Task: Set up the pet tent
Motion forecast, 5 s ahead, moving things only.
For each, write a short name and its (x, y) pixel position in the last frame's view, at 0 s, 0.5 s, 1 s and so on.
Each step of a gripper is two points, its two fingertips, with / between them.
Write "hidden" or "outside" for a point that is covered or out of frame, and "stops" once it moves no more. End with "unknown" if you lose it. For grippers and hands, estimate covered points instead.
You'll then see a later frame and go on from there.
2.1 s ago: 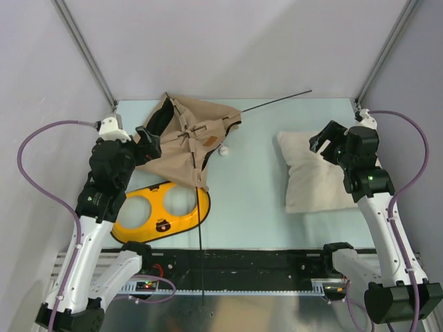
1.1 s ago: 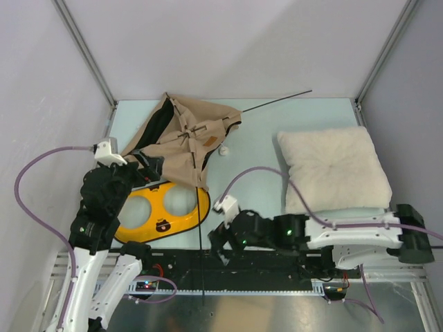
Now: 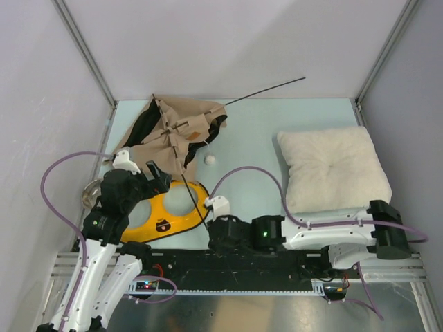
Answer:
tan fabric pet tent: (173, 135) (170, 131) (170, 128) stops
thin black tent pole: (188, 187) (197, 174) (197, 169) (197, 168) (198, 168) (200, 168) (201, 168) (202, 166) (205, 160) (204, 157) (203, 156)
thin black tent pole: (205, 113) (204, 106) (203, 104) (202, 104) stops
robot's left gripper: (148, 181)/(169, 175) (156, 188)/(175, 183) (173, 174)/(188, 169) (198, 177)/(207, 173) (207, 175)/(207, 175) (208, 174)/(208, 174) (210, 171)/(210, 171) (196, 174)/(211, 168) (175, 180)/(190, 176) (186, 181)/(200, 179) (188, 171)/(204, 170)
robot's right gripper: (211, 244)/(211, 244) (208, 226)/(208, 226) (204, 219)/(204, 219) (202, 223)/(202, 223) (201, 225)/(201, 225) (193, 229)/(204, 228) (208, 233)/(208, 233) (211, 229)/(211, 229) (205, 216)/(205, 216) (202, 210)/(202, 210) (197, 211)/(197, 211)

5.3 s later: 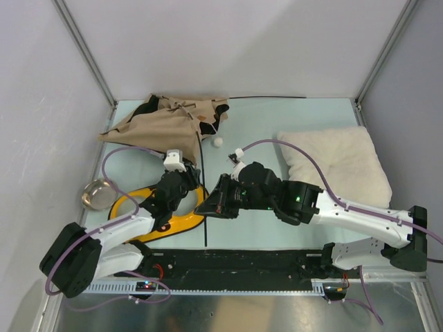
robot's left gripper: (190, 170)/(199, 169) (196, 166)/(196, 166) (195, 166)/(201, 166) (196, 167)/(202, 167) (197, 166)/(197, 166) (196, 170)/(196, 170) (196, 173)/(196, 173) (194, 172)/(194, 172) (190, 162)/(201, 163) (182, 162)/(196, 162) (185, 166)/(197, 166)
robot's right gripper: (196, 211)/(196, 211) (196, 209)/(196, 209) (195, 211)/(195, 211) (191, 212)/(191, 212) (190, 211)/(190, 211) (193, 207)/(193, 207) (200, 205)/(200, 205) (200, 206)/(200, 206) (192, 198)/(192, 198) (191, 197)/(191, 197) (184, 193)/(184, 193)

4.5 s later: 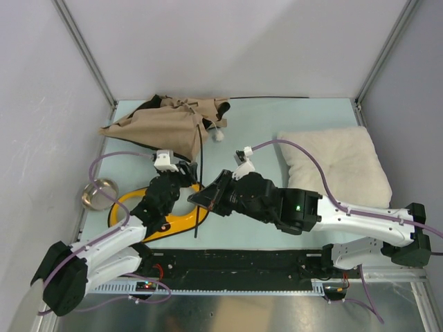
thin black tent pole: (201, 151) (197, 150) (196, 150) (195, 150) (194, 150) (194, 150) (194, 150) (197, 152) (194, 154) stops
thin black tent pole: (201, 102) (201, 102) (201, 102) (201, 102) (201, 102) (201, 102) (201, 102) (201, 102) (201, 102) (199, 96) (200, 93)
robot's left gripper: (182, 163)/(196, 162) (185, 165)/(197, 166) (190, 166)/(196, 166) (191, 165)/(195, 166) (191, 163)/(195, 163) (192, 163)/(196, 163) (194, 163)/(194, 163) (192, 168)/(192, 168) (191, 176)/(191, 176) (190, 180)/(190, 180) (188, 182)/(188, 182)
robot's right gripper: (191, 197)/(191, 197) (184, 193)/(184, 193) (182, 192)/(182, 192) (180, 194)/(180, 194) (179, 195)/(179, 195) (179, 195)/(179, 195) (179, 195)/(179, 195) (187, 197)/(187, 197) (188, 201)/(188, 201) (193, 206)/(193, 206) (200, 208)/(200, 208)

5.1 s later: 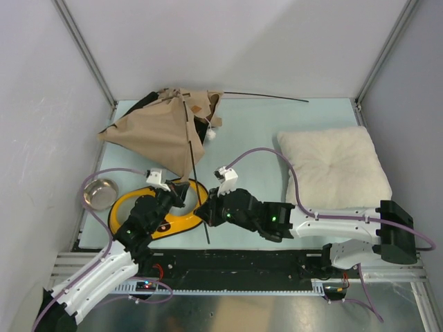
tan fabric pet tent: (163, 127) (163, 125) (163, 119) (163, 113) (163, 109) (163, 109) (165, 112) (168, 116) (170, 118) stops
thin black tent pole: (192, 152) (184, 145) (184, 132) (185, 121) (181, 114) (179, 114) (182, 117) (192, 120) (200, 122) stops
thin black tent pole: (200, 92) (201, 91) (202, 80) (201, 70) (199, 66) (200, 65) (204, 69) (208, 74) (210, 77) stops
robot's left gripper: (189, 183)/(189, 183) (191, 178)/(191, 178) (192, 178)/(192, 178) (194, 177)/(194, 177) (196, 177)/(196, 177) (199, 179)/(199, 179) (198, 186)/(198, 186) (200, 191)/(200, 191) stops
robot's right gripper: (196, 210)/(196, 210) (182, 199)/(182, 199) (181, 185)/(181, 185) (181, 165)/(181, 165) (177, 155)/(177, 155) (174, 154)/(174, 154) (176, 165)/(176, 165) (181, 172)/(185, 171) (183, 186)/(191, 182) (187, 190)/(193, 188) (185, 195)/(188, 193)

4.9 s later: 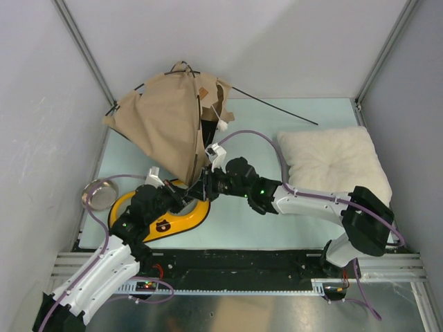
tan fabric pet tent: (170, 119) (170, 119) (170, 117) (170, 114) stops
thin black tent pole: (199, 123) (199, 123) (199, 121) (199, 116) stops
thin black tent pole: (210, 77) (210, 77) (210, 75) (208, 70) stops
robot's right gripper: (185, 193)/(188, 192) (186, 195)/(186, 195) (190, 190)/(190, 190) (196, 180)/(196, 180) (188, 175)/(188, 175) (187, 170)/(187, 170) (187, 169)/(187, 169) (187, 170)/(187, 170) (189, 172)/(189, 172) stops

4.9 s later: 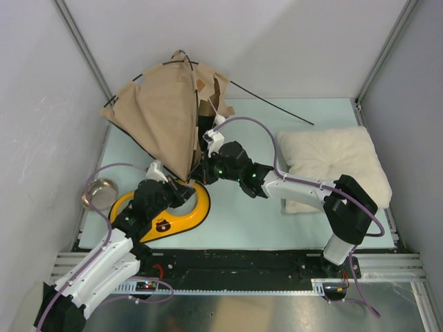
thin black tent pole: (197, 115) (194, 115) (191, 116) (190, 117) (188, 117) (189, 116) (187, 117) (186, 118) (186, 118) (186, 118) (190, 116)
robot's left gripper: (195, 190)/(195, 190) (193, 192)/(193, 192) (194, 192)/(194, 192) (193, 194)/(193, 194) (193, 195)/(193, 195) (192, 194)/(192, 194) (191, 195)/(191, 195) (190, 196)/(190, 196) (189, 197)/(189, 197) (187, 199)/(188, 199) (184, 201)/(189, 201)
robot's right gripper: (191, 174)/(191, 174) (190, 175)/(190, 175) (189, 175)/(189, 175) (189, 178)/(189, 178) (188, 179)/(188, 179) (188, 179)/(188, 179) (187, 180)/(187, 180) (186, 182)/(186, 182) (185, 183)/(185, 183) (186, 184)/(186, 184) (193, 179)/(193, 179)

